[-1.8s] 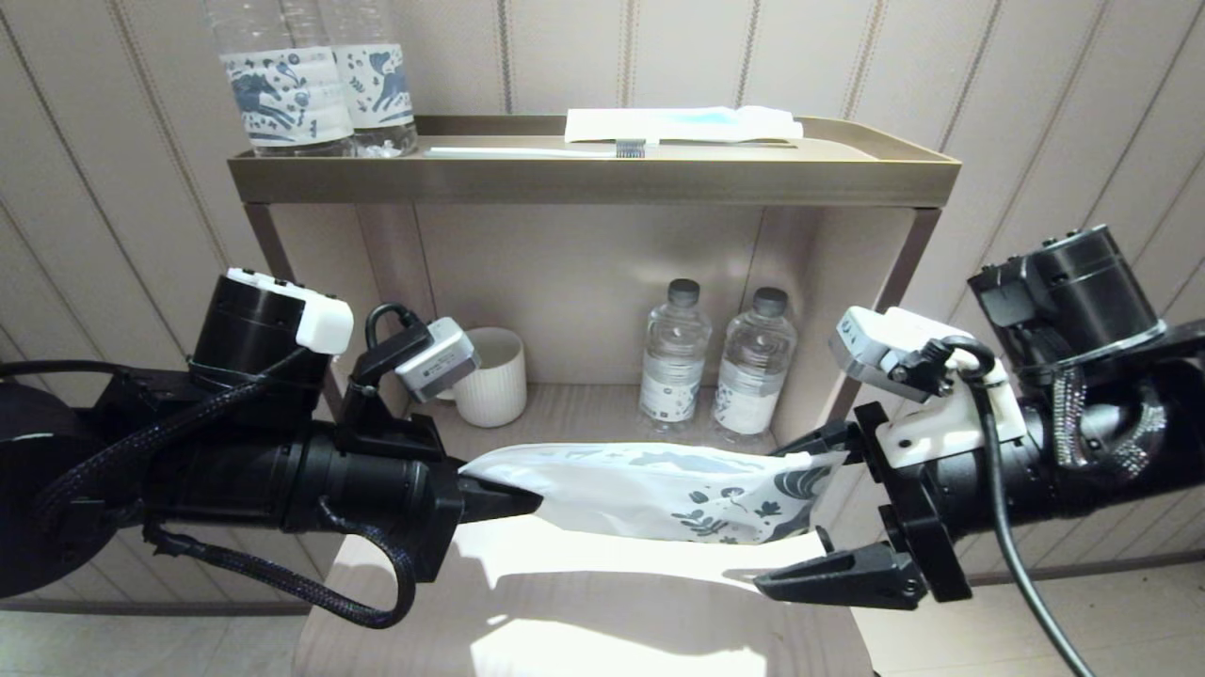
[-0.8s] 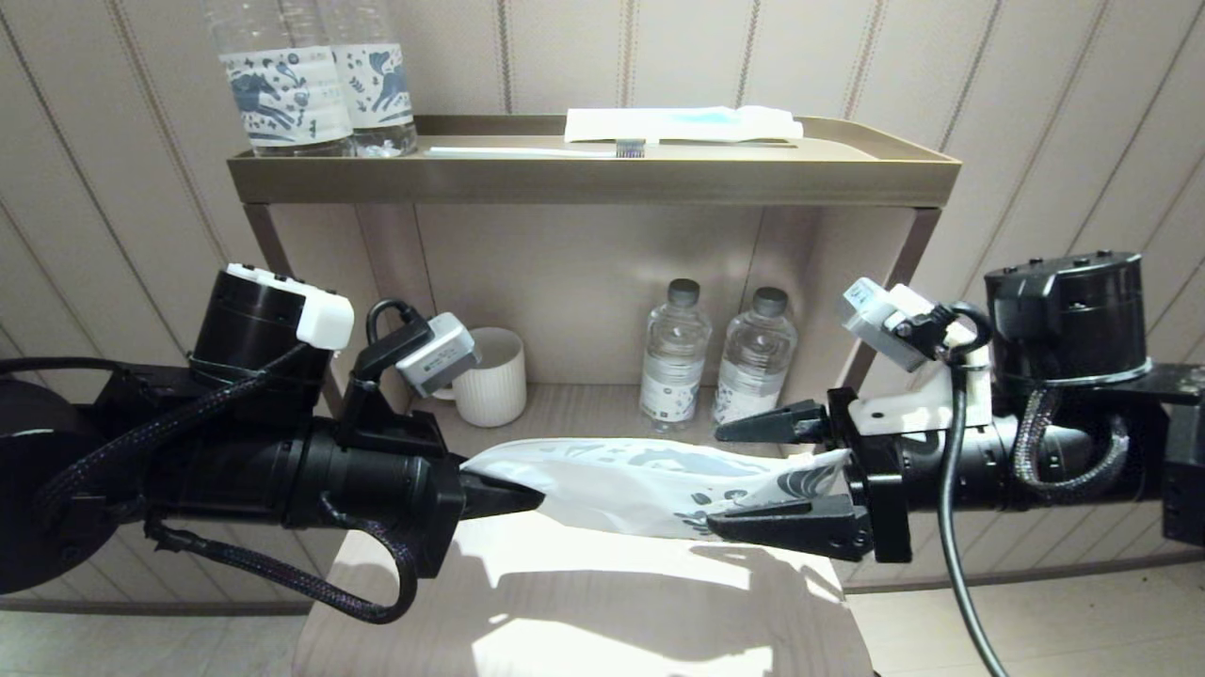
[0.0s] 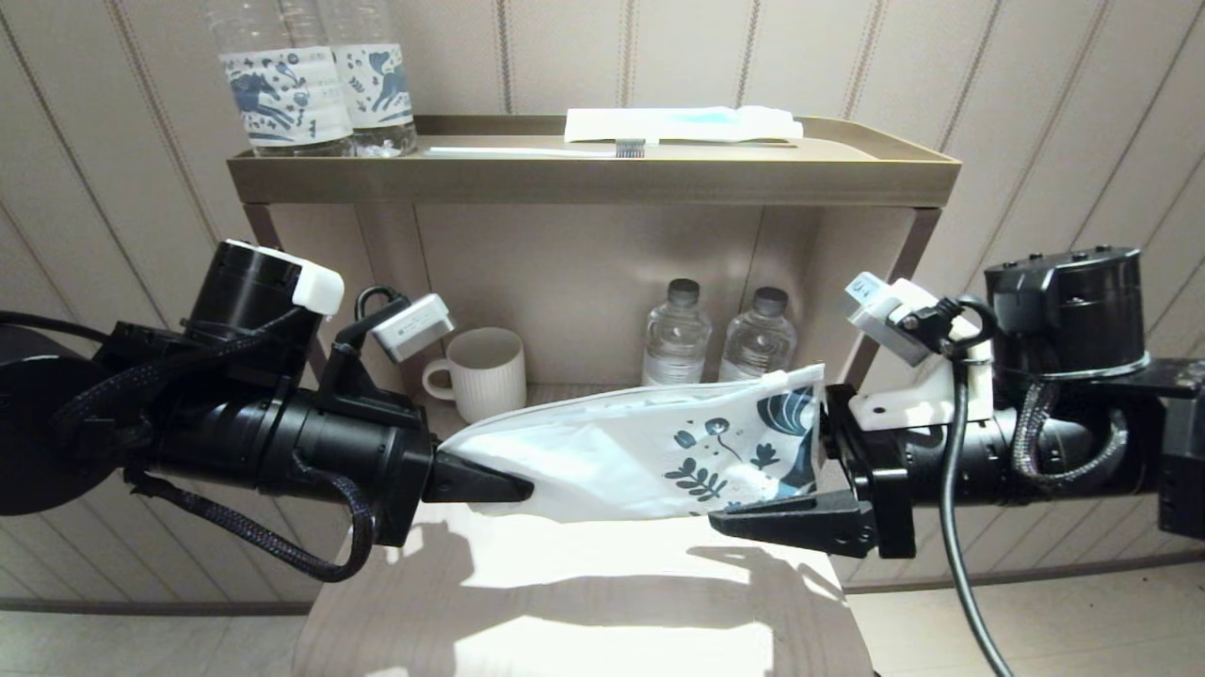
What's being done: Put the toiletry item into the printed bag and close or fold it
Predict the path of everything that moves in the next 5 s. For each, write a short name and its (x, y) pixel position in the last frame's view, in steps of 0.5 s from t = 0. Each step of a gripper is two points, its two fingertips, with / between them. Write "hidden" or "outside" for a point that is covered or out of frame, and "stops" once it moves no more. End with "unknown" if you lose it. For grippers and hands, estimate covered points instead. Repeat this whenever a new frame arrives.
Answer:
white printed pouch: (640, 453) (642, 464) (646, 472) (650, 476) (653, 484) (655, 491) (654, 489) (654, 487) (651, 499) (649, 514) (646, 528)
robot's left gripper: (532, 485)/(532, 486) (534, 498)/(535, 499) (540, 507)/(541, 508) (545, 517)/(546, 519) (554, 538)/(555, 539) (550, 528)/(561, 550) (494, 425)/(520, 473) (573, 425)/(619, 493) (627, 412)/(683, 493) (687, 450)/(753, 583) (712, 458)/(790, 595)
robot's right gripper: (714, 517)/(719, 426) (703, 498)/(709, 410) (698, 494)/(706, 407) (699, 467)/(704, 422) (703, 443)/(703, 440) (704, 446)/(704, 443) (712, 475)/(712, 471) (698, 462)/(699, 458) (680, 494)/(681, 490) (671, 508)/(672, 503) (666, 519)/(667, 515)

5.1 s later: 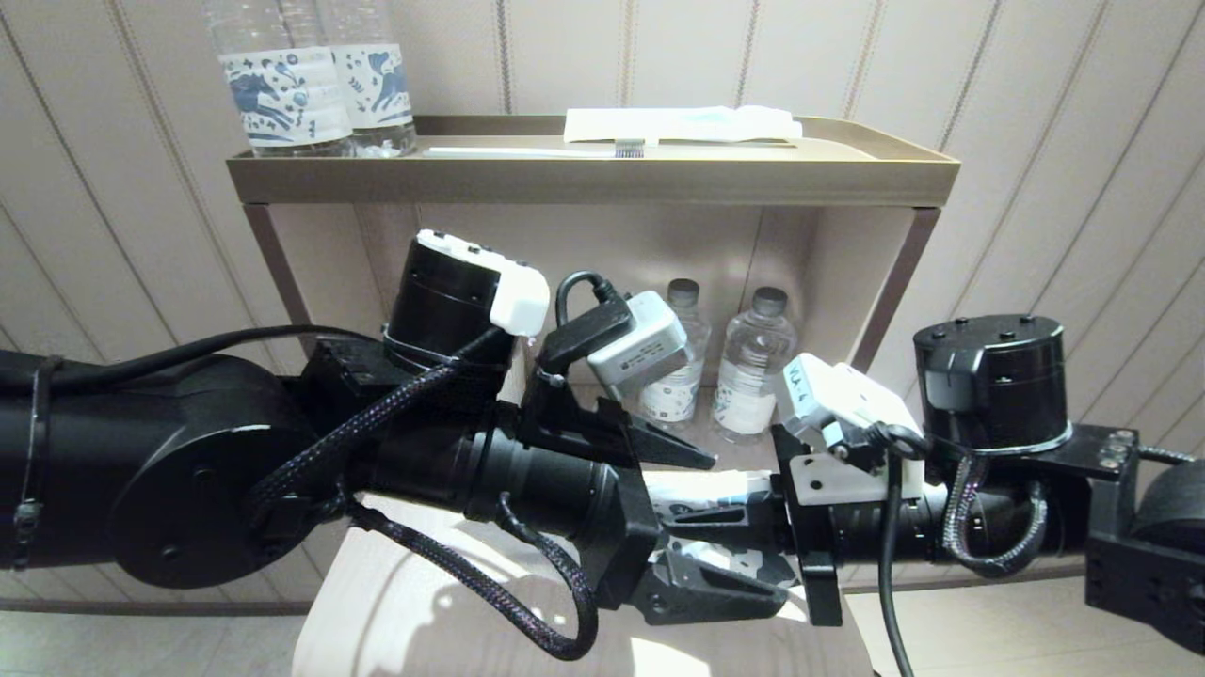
white printed pouch: (646, 530) (646, 530) (646, 531) (644, 532) (644, 531) (644, 529) (644, 527) (642, 522) (656, 502) (672, 484) (680, 477)
robot's left gripper: (713, 459)/(793, 595) (719, 448)/(805, 575) (737, 481)/(766, 523) (751, 497)/(755, 501) (718, 518)/(720, 522) (685, 520)/(687, 524) (626, 522)/(628, 526) (588, 526)/(590, 530) (555, 490)/(557, 493) (548, 480)/(549, 483) (536, 464)/(537, 467)
robot's right gripper: (666, 520)/(666, 516) (665, 520)/(666, 515) (667, 519)/(667, 514) (666, 520)/(667, 515) (669, 519)/(669, 515) (671, 514)/(672, 510) (676, 506)/(676, 501) (679, 505)/(679, 500) (692, 482)/(693, 477) (711, 458)/(712, 454) (717, 450)/(717, 446)

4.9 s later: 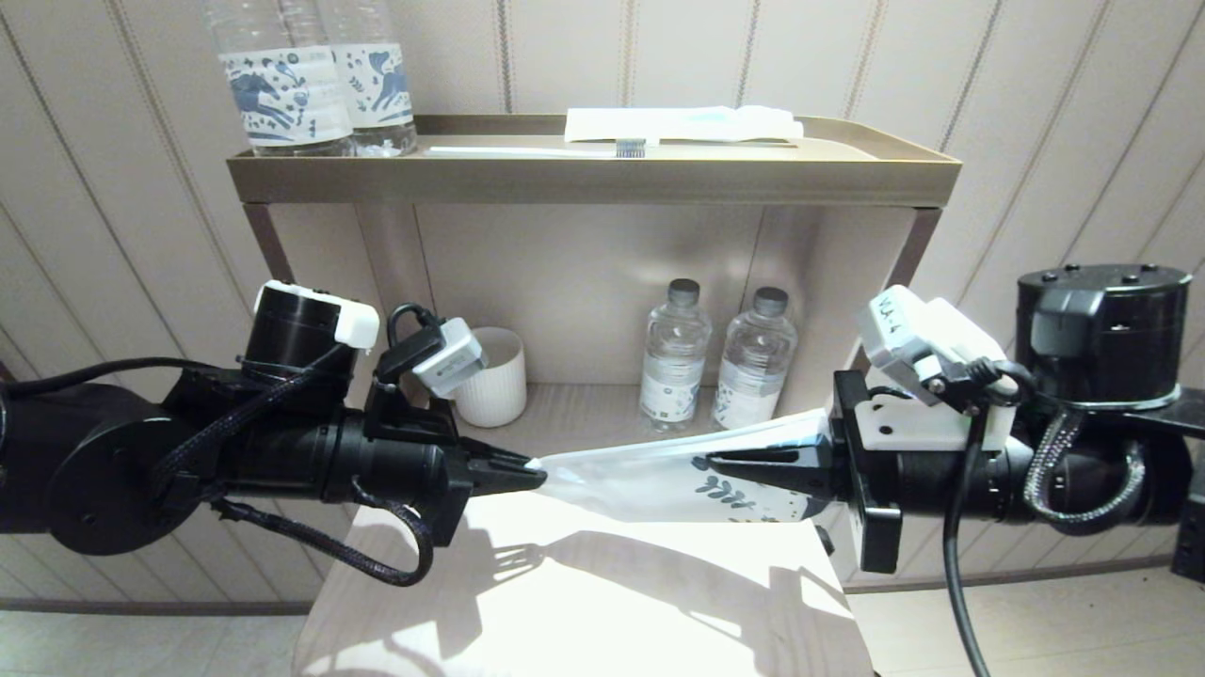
white printed pouch: (680, 476) (682, 480) (683, 483) (675, 472) (667, 472) (662, 490) (657, 509) (651, 530) stops
robot's left gripper: (538, 467)/(539, 470) (530, 442)/(531, 445) (530, 447)/(551, 482) (499, 429)/(536, 492) (425, 413)/(470, 502) (387, 417)/(432, 529) (360, 435)/(397, 579) (329, 450)/(357, 615) (168, 580)/(178, 659) outside outside
robot's right gripper: (716, 451)/(716, 447) (718, 449)/(718, 445) (714, 456)/(714, 452) (704, 445)/(705, 441) (691, 449)/(692, 446) (684, 486)/(685, 484) (689, 498)/(703, 481) (702, 497)/(741, 454) (849, 567)/(897, 485) outside outside

